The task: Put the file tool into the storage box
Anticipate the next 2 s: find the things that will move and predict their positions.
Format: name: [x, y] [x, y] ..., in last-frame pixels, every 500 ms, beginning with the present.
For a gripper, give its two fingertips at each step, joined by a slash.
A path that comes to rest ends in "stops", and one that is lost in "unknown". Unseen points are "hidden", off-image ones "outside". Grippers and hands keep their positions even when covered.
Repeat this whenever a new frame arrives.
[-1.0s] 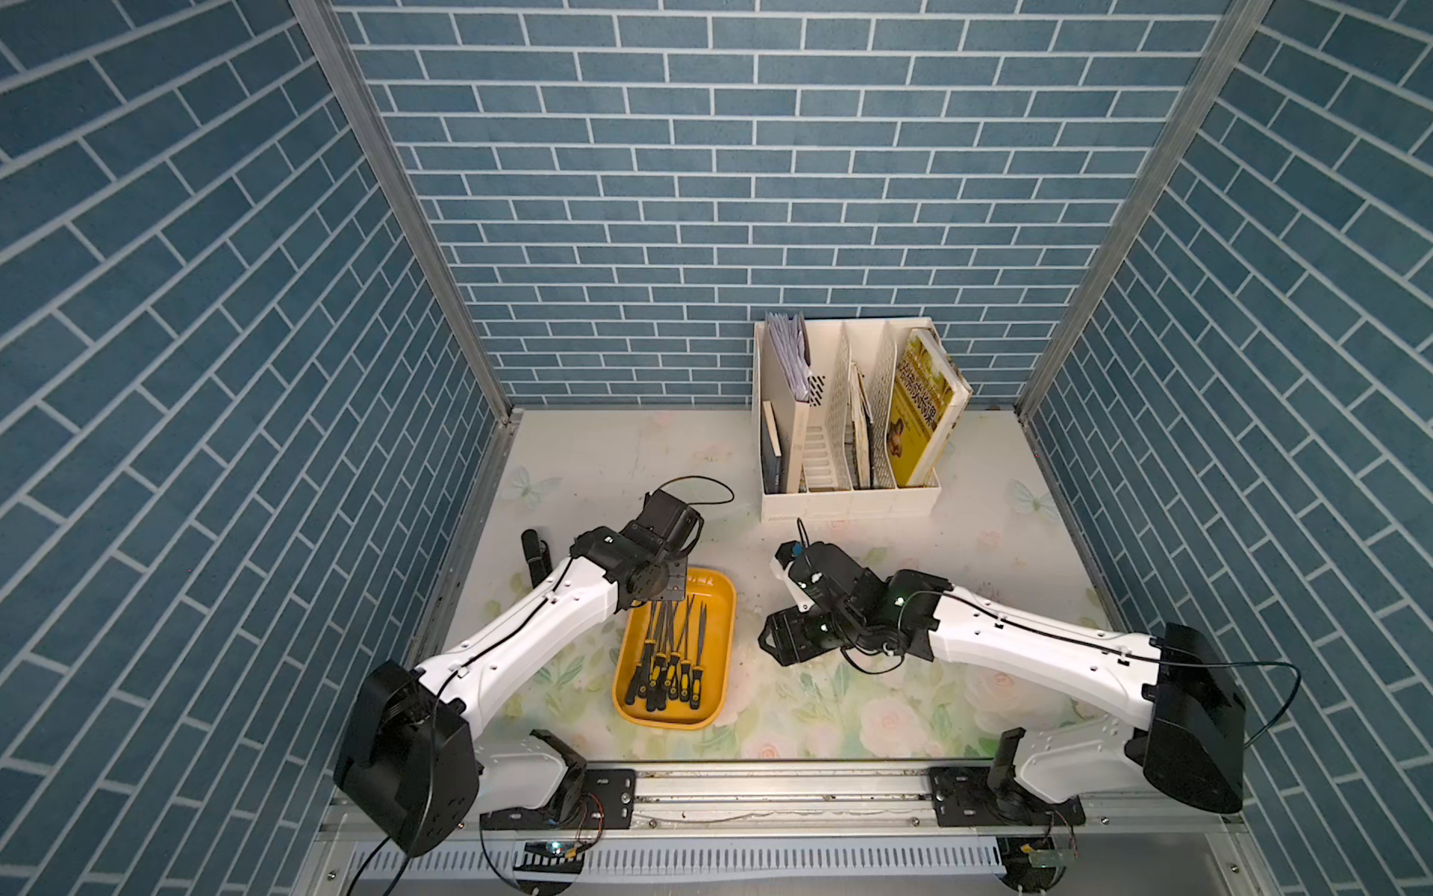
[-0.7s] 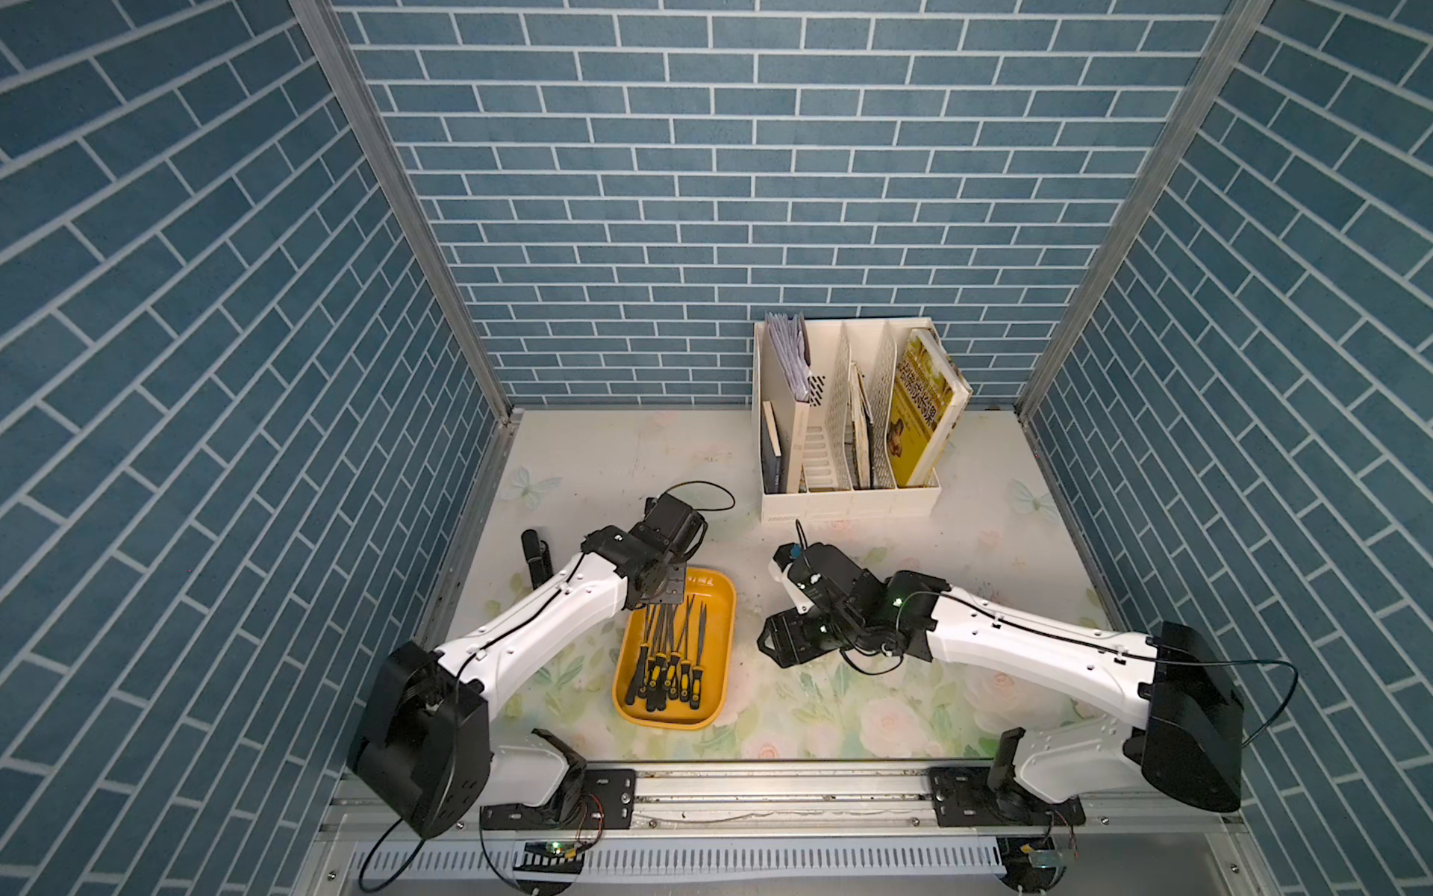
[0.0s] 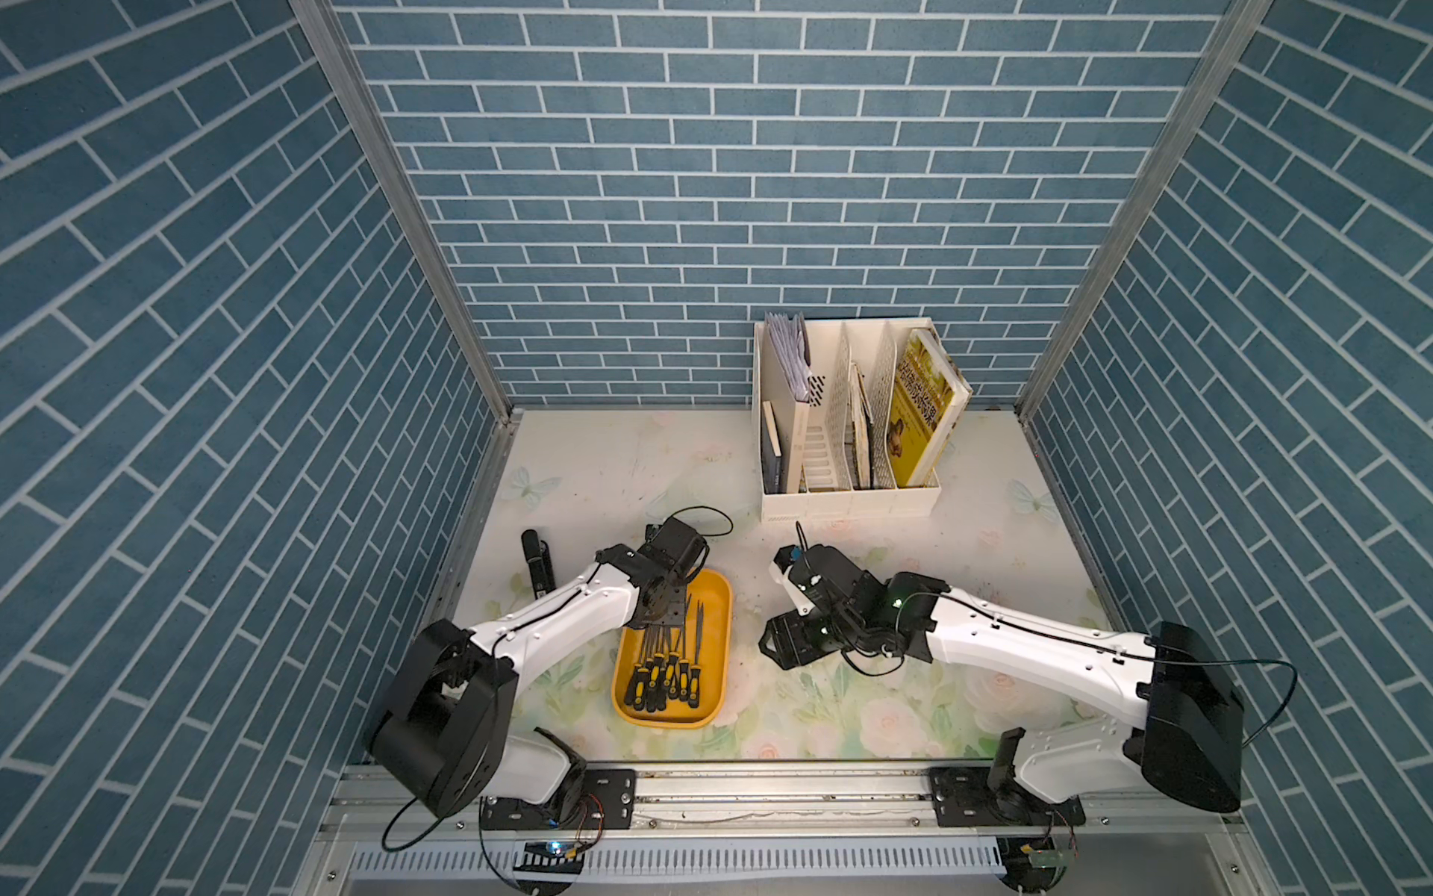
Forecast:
robot's left gripper: [637, 609]/[669, 610] [538, 499]/[602, 476] [511, 571]/[567, 546] [540, 541]/[596, 527] [537, 533]/[593, 519]
robot's right gripper: [761, 646]/[795, 633] [861, 525]/[922, 514] [973, 553]/[1035, 568] [949, 531]/[1006, 537] [946, 526]/[1003, 529]

